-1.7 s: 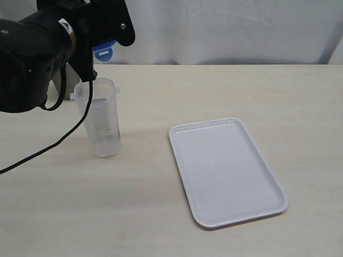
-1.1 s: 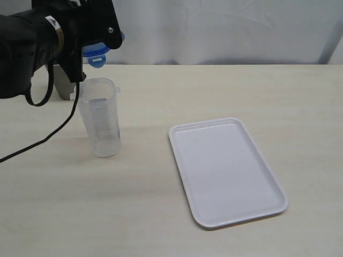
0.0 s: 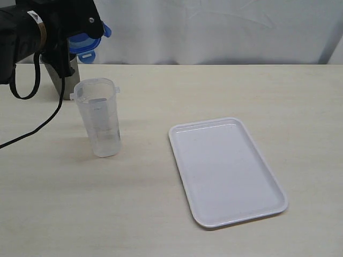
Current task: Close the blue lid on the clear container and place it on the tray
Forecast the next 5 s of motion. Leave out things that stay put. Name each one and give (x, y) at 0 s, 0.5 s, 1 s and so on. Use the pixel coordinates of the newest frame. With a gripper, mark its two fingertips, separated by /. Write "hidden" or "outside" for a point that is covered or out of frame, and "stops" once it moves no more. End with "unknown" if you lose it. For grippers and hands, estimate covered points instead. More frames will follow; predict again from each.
blue lid: (84, 35) (86, 37) (89, 38) (91, 41) (93, 44) (95, 46) (96, 45) (97, 38) (96, 43) (89, 49) (86, 50)
robot's left gripper: (65, 12)/(67, 17) (62, 10)/(64, 16) (69, 13)/(71, 19) (66, 24)/(68, 29) (79, 26)/(80, 31) (82, 23)/(84, 28) (83, 22)/(84, 27) (83, 16)/(85, 22) (76, 26)/(78, 31) (82, 34)/(84, 39) (77, 33)/(79, 38)

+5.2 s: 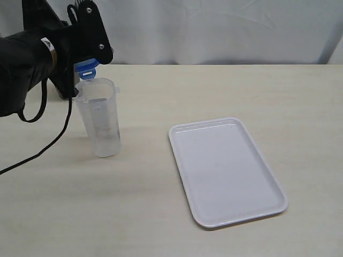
blue lid: (86, 52) (92, 56) (93, 57) (96, 55) stops
robot's left gripper: (69, 32)/(71, 37) (77, 36)/(79, 41) (77, 35)/(78, 40) (82, 35)/(84, 40) (86, 35)/(87, 40) (82, 33)/(84, 39) (80, 32)/(82, 38) (81, 33)/(83, 38) (81, 33)/(83, 38) (85, 35)/(87, 40) (85, 35)/(87, 40)

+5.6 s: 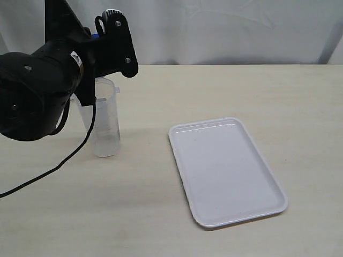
blue lid: (99, 56) (99, 56) (99, 56) (99, 56) (101, 57) (102, 58) (102, 60) (97, 62) (96, 66) (97, 73) (98, 79)
robot's left gripper: (86, 35)/(87, 40) (86, 35)/(88, 41) (86, 35)/(88, 41) (87, 36)/(89, 41) (88, 36)/(90, 42) (93, 39)/(95, 44) (87, 36)/(89, 41) (77, 33)/(79, 38) (79, 42)/(80, 47) (87, 58)/(87, 63) (88, 63)/(89, 68)

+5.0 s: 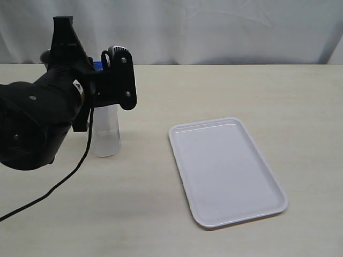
blue lid: (98, 79) (98, 86) (98, 86) (97, 84) (97, 83) (97, 82) (94, 85) stops
robot's left gripper: (88, 63)/(89, 68) (90, 76)/(91, 81) (95, 91)/(96, 95) (97, 98)/(97, 103) (98, 99)/(99, 104) (99, 99)/(100, 104) (96, 94)/(100, 114) (94, 91)/(99, 117) (88, 85)/(103, 111) (57, 76)/(68, 81) (68, 76)/(84, 80)

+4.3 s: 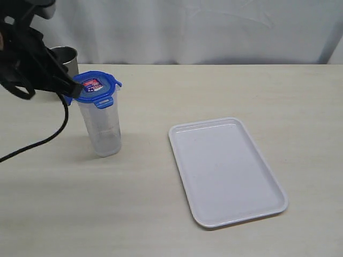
robot's left gripper: (62, 69)/(69, 73) (66, 78)/(82, 83) (69, 75)/(85, 80) (71, 74)/(87, 78) (70, 72)/(86, 77) (59, 42)/(75, 52) (40, 65)/(62, 69) outside/(8, 65) (40, 58)/(43, 59) (53, 114)/(56, 116) (64, 133)/(82, 153)

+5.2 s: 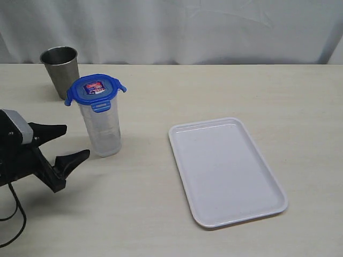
robot's left gripper: (66, 128)/(89, 153) (54, 120)/(85, 147) (66, 119)/(93, 147) (90, 112)/(111, 143) (104, 108)/(124, 139) (105, 109)/(124, 140) (103, 108)/(123, 138) (103, 108)/(123, 137) (103, 108)/(124, 135) (107, 105)/(127, 132) (107, 106)/(126, 131)

